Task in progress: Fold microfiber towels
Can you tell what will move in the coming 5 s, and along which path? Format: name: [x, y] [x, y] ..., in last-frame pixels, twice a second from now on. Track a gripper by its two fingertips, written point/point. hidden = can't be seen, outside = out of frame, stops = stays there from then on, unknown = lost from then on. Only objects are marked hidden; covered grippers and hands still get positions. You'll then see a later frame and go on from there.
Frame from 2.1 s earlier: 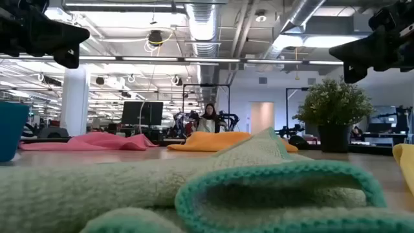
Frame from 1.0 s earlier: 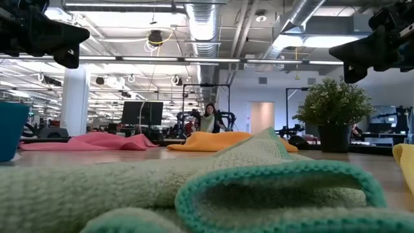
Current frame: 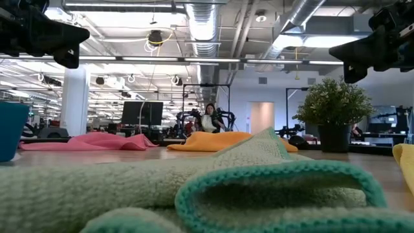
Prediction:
robot's left gripper: [88, 35]/[88, 35] [88, 35]/[88, 35] [88, 34]/[88, 34] [93, 36]/[93, 36] [100, 38]/[100, 38] [106, 46]/[106, 46] [106, 47]/[106, 47] [104, 47]/[104, 47] stops
robot's right gripper: [332, 50]/[330, 52] [345, 14]/[342, 16] outside [334, 11]/[333, 11] [300, 26]/[300, 26] [271, 47]/[271, 47] [247, 62]/[249, 69] [243, 112]/[254, 124] [245, 118]/[254, 128] [250, 127]/[259, 135] [247, 143]/[255, 149]

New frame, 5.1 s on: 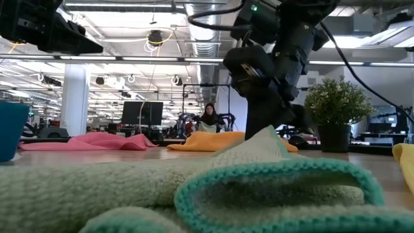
green microfiber towel: [197, 190] [187, 180] [191, 163] [201, 150] [206, 144] [206, 143] [206, 143] [207, 143] [208, 142] [211, 135] [215, 127]
robot's left gripper: [103, 50]/[103, 50] [104, 51]/[104, 51] [111, 64]/[108, 61] [107, 92]/[103, 88] [95, 130]/[89, 127] [86, 153]/[74, 155] [87, 153]/[76, 157] [91, 155]/[79, 159] [85, 171]/[78, 174] [108, 128]/[108, 128] [123, 78]/[123, 78]
robot's right gripper: [247, 141]/[251, 145] [251, 127]/[252, 127] [245, 105]/[245, 105] [244, 87]/[244, 87] [242, 85]/[242, 86] [240, 85]/[241, 85] [240, 85]/[240, 85] [240, 85]/[240, 85] [239, 85]/[240, 85] [240, 75]/[240, 76] [246, 54]/[247, 55]

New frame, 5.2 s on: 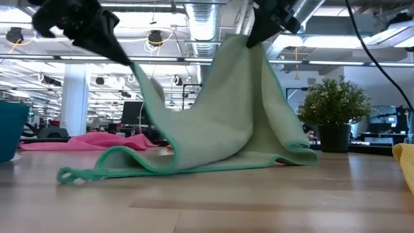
green microfiber towel: [217, 123] [202, 111] [203, 99] [208, 112] [210, 126] [213, 138] [219, 144] [221, 143] [221, 142] [221, 142] [219, 148]
robot's left gripper: [131, 63]/[131, 63] [143, 26]/[143, 26] [157, 14]/[157, 14] [143, 32]/[143, 32] [104, 66]/[104, 66] [72, 101]/[72, 101] [120, 98]/[120, 98] [133, 86]/[133, 86] [134, 88]/[134, 88] [132, 98]/[132, 98] [134, 98]/[135, 103]
robot's right gripper: [248, 47]/[248, 47] [254, 35]/[255, 35] [259, 37]/[260, 37] [276, 47]/[276, 47] [307, 70]/[307, 70] [323, 87]/[323, 87] [299, 114]/[300, 114] [288, 93]/[288, 93] [285, 96]/[286, 96] [287, 106]/[288, 105] [284, 109]/[289, 108]

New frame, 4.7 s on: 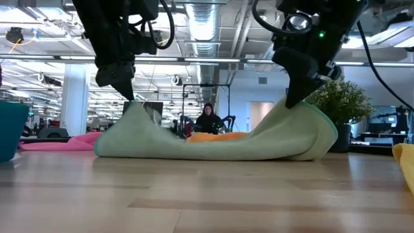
green microfiber towel: [221, 145] [217, 150] [217, 150] [217, 150] [217, 150] [217, 150] [218, 150] [225, 149] [228, 144] [241, 140] [263, 136]
robot's left gripper: [132, 98]/[132, 100] [133, 98]/[135, 104] [127, 97]/[123, 102] [129, 96]/[124, 101] [127, 123]/[118, 128] [118, 142]/[107, 149] [117, 153]/[109, 158] [135, 126]/[135, 126] [192, 105]/[192, 105] [230, 93]/[230, 93] [273, 87]/[273, 87]
robot's right gripper: [286, 108]/[288, 107] [282, 111]/[290, 109] [309, 108]/[298, 108] [303, 143]/[293, 134] [300, 139]/[291, 131] [299, 139]/[291, 131] [300, 139]/[291, 131] [293, 95]/[287, 93] [296, 73]/[291, 74] [300, 74]/[296, 75] [319, 66]/[313, 68]

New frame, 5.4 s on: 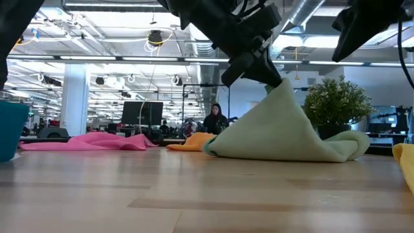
green microfiber towel: [281, 133] [283, 132] [274, 138] [235, 140] [199, 141] [204, 148] [232, 148] [247, 143] [263, 139] [267, 138] [274, 137]
robot's left gripper: [282, 83]/[282, 83] [287, 76]/[287, 76] [238, 102]/[238, 102] [158, 110]/[158, 110] [102, 104]/[102, 104] [123, 100]/[123, 100] [203, 99]/[203, 99] [257, 86]/[257, 86] [265, 84]/[265, 84] [274, 77]/[274, 77] [292, 73]/[292, 73]
robot's right gripper: [341, 57]/[334, 62] [330, 100]/[328, 99] [324, 112]/[321, 111] [315, 131]/[313, 128] [304, 160]/[303, 155] [303, 164]/[301, 160] [304, 164]/[302, 160] [305, 165]/[302, 160] [310, 134]/[304, 133] [329, 63]/[321, 69] [333, 58]/[325, 64]

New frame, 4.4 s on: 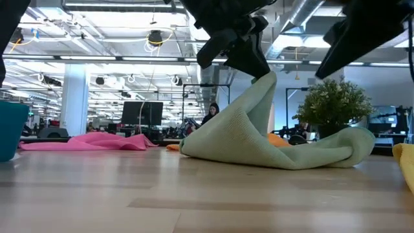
green microfiber towel: [265, 138] [273, 138] [276, 137] [280, 142] [282, 150] [282, 150] [283, 150] [284, 149] [275, 149] [210, 138] [120, 117]
robot's left gripper: [271, 79]/[271, 79] [289, 66]/[289, 66] [296, 87]/[296, 89] [300, 81]/[299, 88] [281, 76]/[278, 85] [215, 119]/[200, 125] [223, 135]/[209, 144] [227, 158]/[213, 169] [209, 165]/[207, 166] [153, 123]/[153, 123] [93, 73]/[93, 73]
robot's right gripper: [324, 72]/[317, 77] [332, 59]/[324, 65] [336, 59]/[328, 65] [340, 61]/[331, 66] [344, 61]/[335, 67] [344, 54]/[335, 61] [342, 50]/[333, 58] stops

